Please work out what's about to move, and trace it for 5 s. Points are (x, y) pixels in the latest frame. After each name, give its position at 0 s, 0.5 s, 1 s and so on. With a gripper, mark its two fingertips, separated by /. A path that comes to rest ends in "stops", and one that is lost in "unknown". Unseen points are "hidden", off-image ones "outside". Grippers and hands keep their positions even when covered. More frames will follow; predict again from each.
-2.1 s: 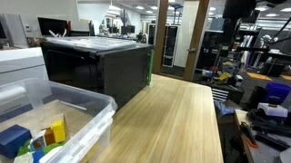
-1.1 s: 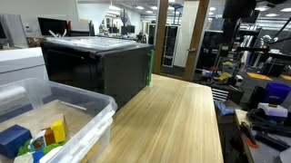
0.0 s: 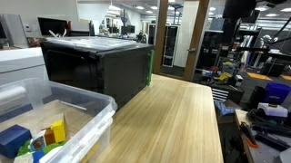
black robot gripper: (224, 53)/(228, 49) (222, 54)/(226, 50) (218, 56)/(223, 52) (207, 56)/(212, 52) (195, 56)/(202, 52) (186, 56)/(193, 52) (182, 56)/(190, 53) (178, 54)/(185, 52) (171, 55)/(177, 52) (163, 55)/(169, 53) (156, 55)/(162, 53)

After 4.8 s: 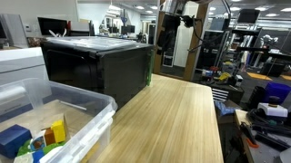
black microwave door with green handle: (127, 76) (127, 76) (127, 76) (127, 76) (127, 76) (134, 79) (138, 81) (138, 81) (138, 81) (139, 81) (148, 86)
black robot gripper: (158, 55)/(164, 53) (153, 56)/(160, 54) (149, 57)/(156, 55) (149, 57)/(154, 55) (150, 56)/(153, 55) (169, 56)/(172, 56) (181, 56)/(186, 55) (178, 45)/(188, 44) (161, 50)/(172, 51) (159, 54)/(166, 54) (181, 51)/(184, 49)

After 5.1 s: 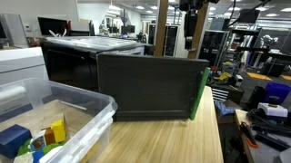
black microwave door with green handle: (151, 88) (151, 88) (152, 89) (154, 93) (158, 100) (162, 108) (163, 107) (162, 104) (163, 107) (164, 109) (164, 110)
black robot gripper: (187, 50)/(190, 48) (182, 54)/(184, 52) (176, 57)/(179, 56) (175, 62)/(179, 61) (177, 68)/(181, 66) (179, 73)/(183, 71) (181, 76)/(186, 76) (183, 77)/(189, 81) (185, 81)/(194, 85) (187, 84)/(198, 88) (190, 84)/(200, 88)

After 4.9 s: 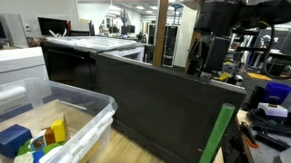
black robot gripper: (189, 86)/(201, 91) (191, 77)/(197, 81) (185, 75)/(192, 76) (185, 75)/(192, 76) (185, 75)/(192, 76) (179, 77)/(185, 78) (168, 81)/(174, 82) (157, 84)/(162, 86) (150, 81)/(155, 83) (145, 78)/(150, 80) (138, 79)/(143, 80)

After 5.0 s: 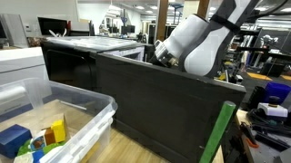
black robot gripper: (138, 79)/(143, 80) (129, 79)/(135, 80) (121, 79)/(126, 80) (119, 78)/(123, 79) (120, 78)/(122, 79) (122, 79)/(124, 80) (133, 82)/(135, 82) (146, 85)/(148, 85) (158, 91)/(160, 92) (170, 97)/(171, 98) (175, 97)/(177, 98)

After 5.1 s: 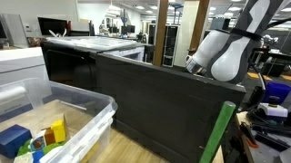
green snack bag: hidden hidden hidden hidden (157, 51) (152, 39) (151, 32) (151, 30) (151, 30) (151, 30) (149, 19)
black robot gripper: (176, 97)/(177, 97) (173, 83)/(175, 84) (173, 72)/(175, 73) (171, 55)/(173, 57) (169, 38)/(171, 40) (167, 23)/(170, 25) (166, 16)/(169, 18) (166, 14)/(168, 17) (166, 14)/(168, 17) (166, 14)/(168, 17) (166, 4)/(168, 7)

